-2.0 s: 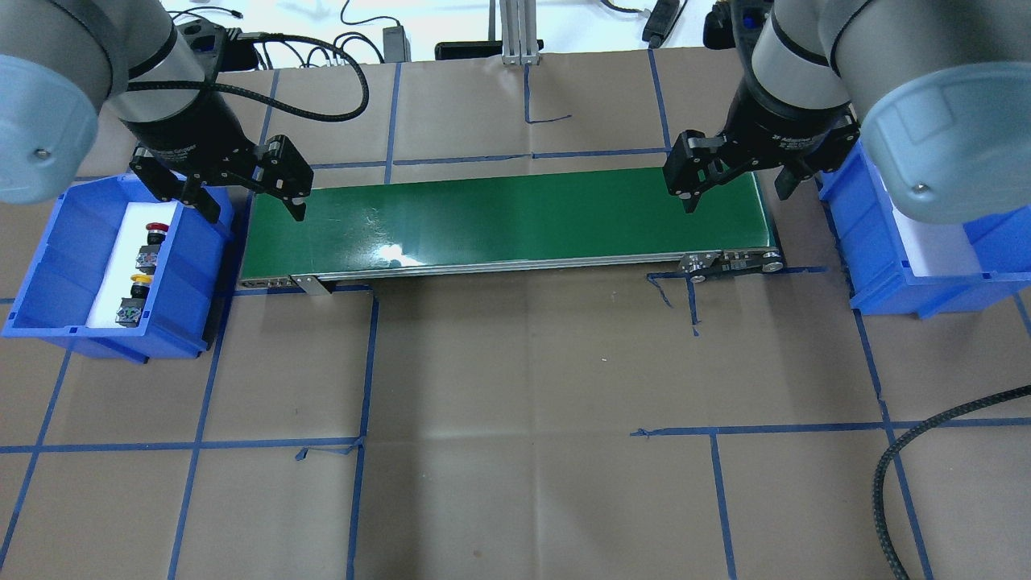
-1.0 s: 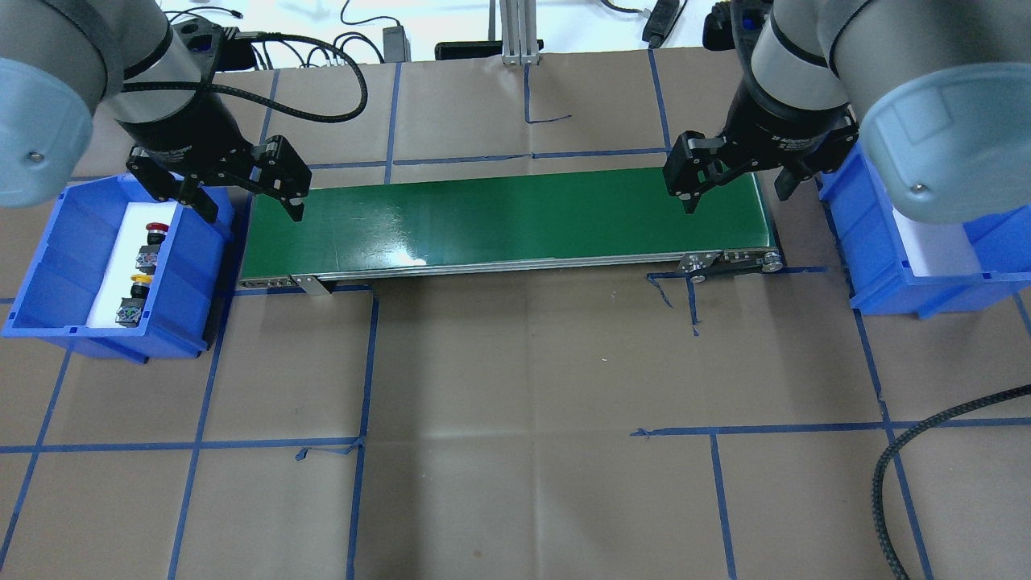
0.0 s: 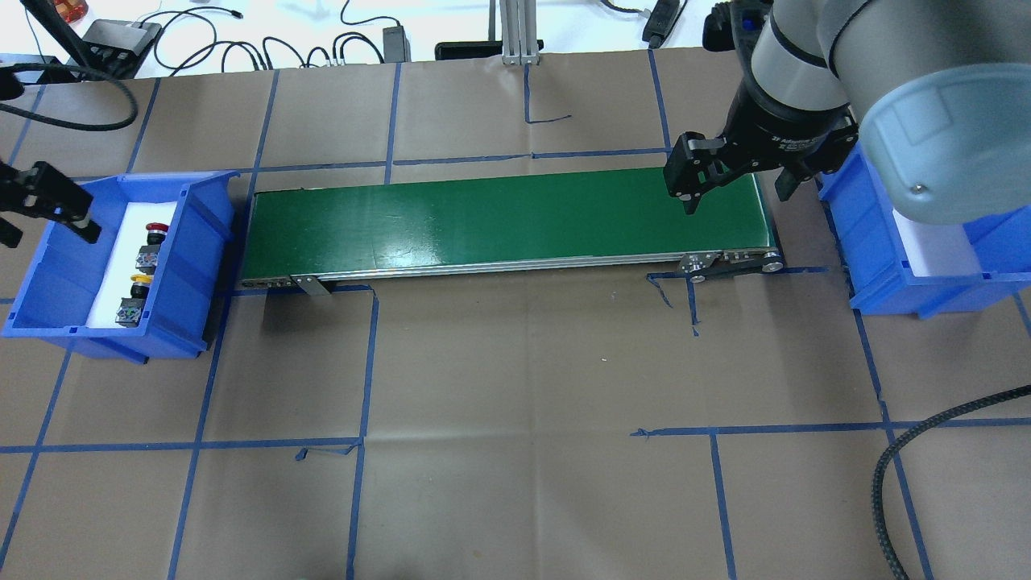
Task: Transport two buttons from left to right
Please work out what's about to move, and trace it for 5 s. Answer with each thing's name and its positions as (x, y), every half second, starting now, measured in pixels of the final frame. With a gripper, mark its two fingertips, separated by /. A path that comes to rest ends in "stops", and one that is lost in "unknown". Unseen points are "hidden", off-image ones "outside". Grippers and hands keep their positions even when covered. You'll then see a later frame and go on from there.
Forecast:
yellow-capped push button: (135, 300) (135, 300) (135, 300) (135, 300) (135, 300) (135, 300) (112, 285) (87, 269) (63, 253) (78, 215) (206, 208)
robot's left gripper: (31, 239)/(105, 234) outside/(31, 270) (29, 287)/(90, 284) (73, 305)/(130, 303) (94, 314)/(149, 313) (105, 316)/(157, 315) (121, 316)/(151, 315) (106, 299)/(130, 299) (50, 270)/(77, 269) (101, 214)/(129, 212) (237, 219)/(265, 214)

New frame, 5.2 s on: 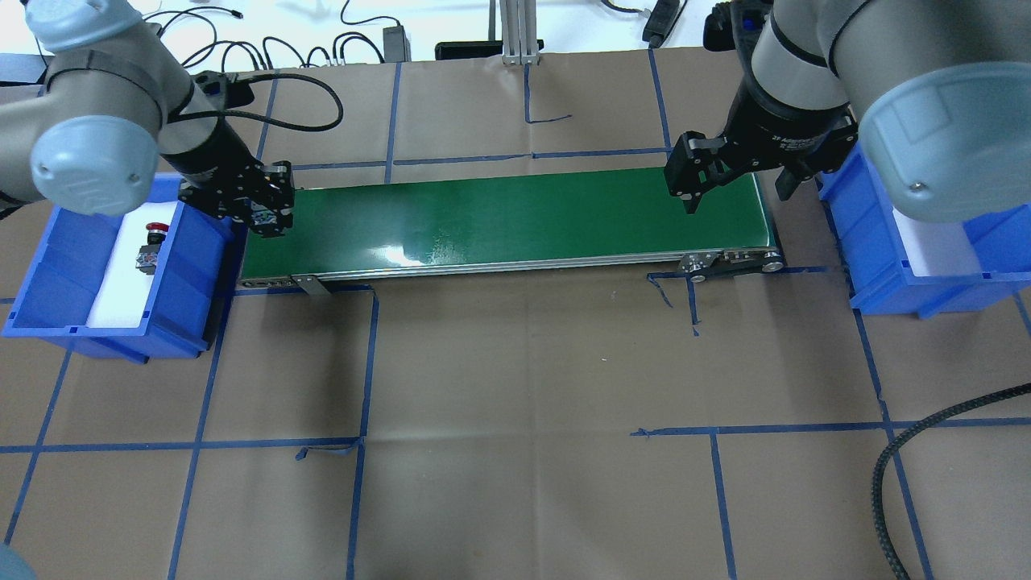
yellow-capped push button: (267, 209) (288, 220) (310, 230) (326, 234) (341, 233) (357, 231) (372, 230) (387, 229) (402, 227) (415, 226) (425, 225)
robot's left gripper: (269, 230)/(295, 226) (296, 254)/(321, 251) (287, 242)/(324, 237) (248, 200)/(309, 192) (212, 176)/(280, 167) (158, 176)/(226, 169) (73, 191)/(140, 187) (36, 214)/(100, 212) (73, 229)/(130, 228) (107, 248)/(161, 248) (119, 259)/(172, 258)

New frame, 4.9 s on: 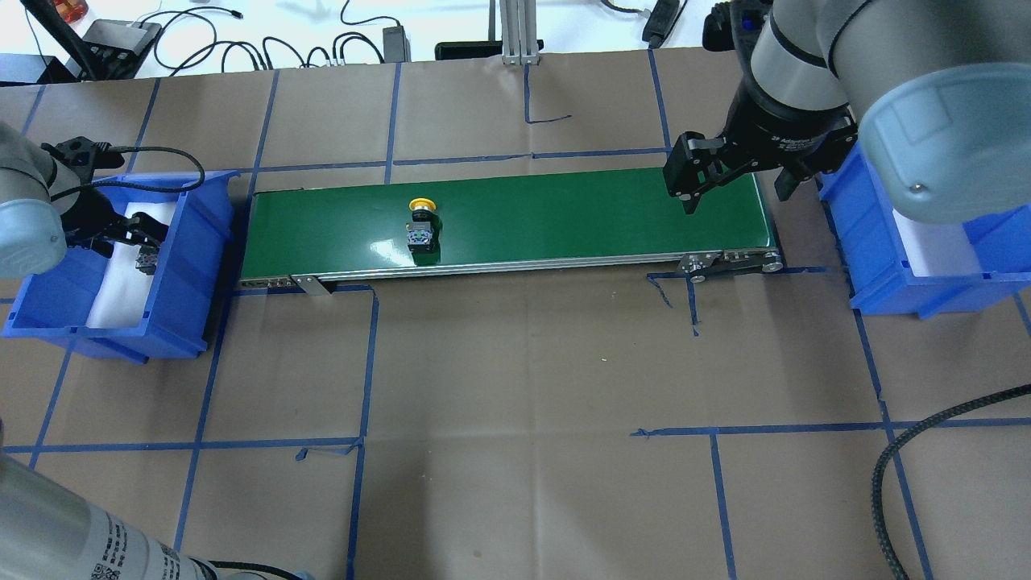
yellow-capped push button: (420, 226) (445, 224) (458, 223) (473, 222) (488, 221) (505, 221) (518, 221) (535, 219) (549, 217) (565, 217) (580, 216)
red-capped push button: (151, 248) (151, 248) (150, 248) (144, 243) (129, 223) (87, 204) (100, 187) (195, 182) (252, 193) (277, 211) (290, 224)
robot's left gripper: (118, 258)/(171, 257) (121, 259)/(174, 258) (122, 255)/(173, 254) (140, 253)/(163, 252) (128, 233)/(151, 233) (75, 206)/(100, 205) (96, 190)/(122, 191) (193, 186)/(220, 185) (244, 199)/(270, 198) (272, 220)/(296, 219) (280, 230)/(303, 230)

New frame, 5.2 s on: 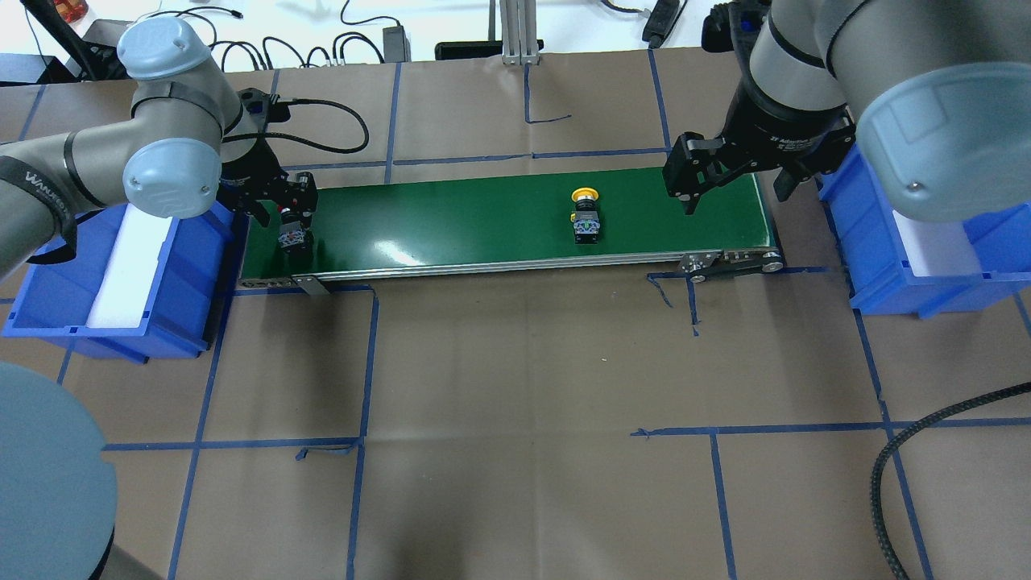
yellow-capped push button: (586, 216) (602, 215) (616, 214) (629, 213) (645, 212) (662, 211) (675, 210) (690, 194) (734, 161) (842, 140) (973, 170)
red-capped push button: (293, 229) (309, 230) (324, 230) (335, 228) (351, 227) (369, 226) (381, 225) (394, 223) (407, 222) (418, 222) (436, 221)
robot's left gripper: (271, 223)/(305, 223) (235, 192)/(295, 191) (207, 160)/(275, 159) (218, 146)/(291, 147) (241, 148)/(316, 150) (235, 174)/(311, 176) (216, 169)/(293, 167) (214, 171)/(291, 167) (222, 176)/(297, 173) stops
robot's right gripper: (690, 205)/(776, 194) (690, 205)/(776, 193) (689, 201)/(774, 189) (670, 164)/(746, 154) (654, 167)/(717, 162) (648, 193)/(708, 189) (649, 208)/(705, 204) (665, 212)/(690, 210) (728, 156)/(756, 155) (903, 121)/(931, 117) (962, 177)/(986, 172)

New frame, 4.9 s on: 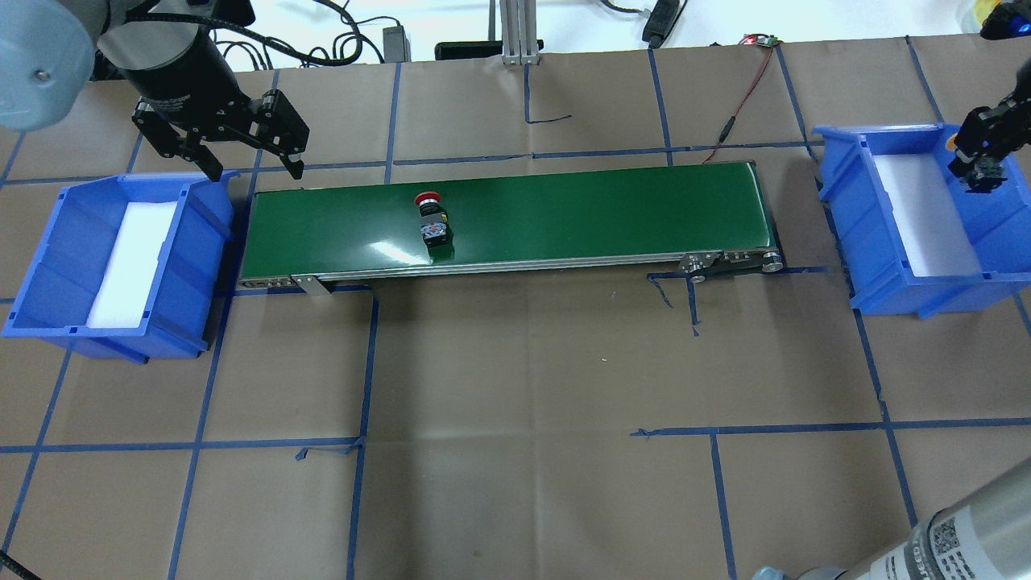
yellow-capped push button: (976, 163) (956, 200) (940, 229) (931, 242) (923, 253) stops
red-capped push button: (433, 221) (446, 220) (458, 219) (469, 218) (481, 217) (495, 216) (509, 215) (522, 214) (534, 213) (546, 213) (559, 212)
robot's left gripper: (223, 176)/(297, 173) (225, 190)/(299, 188) (227, 202)/(301, 200) (227, 201)/(300, 200) (226, 198)/(300, 197) (225, 195)/(299, 194) (225, 194)/(298, 193) (224, 190)/(298, 189) stops
robot's right gripper: (960, 168)/(984, 163) (946, 208)/(970, 202) (922, 244)/(945, 239) (913, 260)/(934, 254) (905, 259)/(951, 248) (935, 221)/(993, 207) (955, 133)/(1029, 122) (818, 113)/(899, 114) (702, 132)/(782, 134) (689, 149)/(765, 150) (681, 150)/(753, 152)

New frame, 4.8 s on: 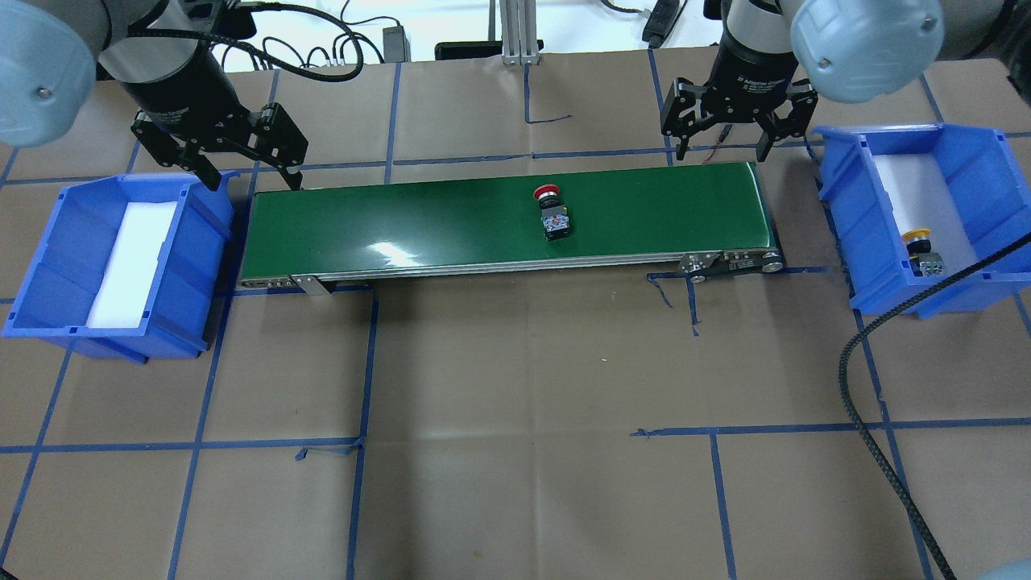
red-capped push button: (553, 213) (565, 211) (576, 211) (591, 210) (603, 209) (619, 208) (634, 207) (647, 206) (661, 205) (669, 203) (740, 166)
robot's left gripper: (221, 185)/(296, 184) (221, 184)/(295, 183) (221, 185)/(296, 184) (223, 190)/(297, 189) (183, 205)/(256, 213) (171, 192)/(246, 194) (187, 175)/(264, 170) (224, 156)/(302, 148) (244, 153)/(321, 144) (243, 171)/(321, 162) (240, 178)/(319, 168)
robot's right gripper: (685, 153)/(759, 155) (677, 150)/(747, 153) (673, 168)/(740, 171) (672, 175)/(740, 177) (669, 177)/(735, 180) (649, 169)/(712, 170) (641, 173)/(702, 175) (639, 181)/(699, 184) (637, 198)/(695, 200) (649, 206)/(688, 206) (705, 173)/(732, 172)

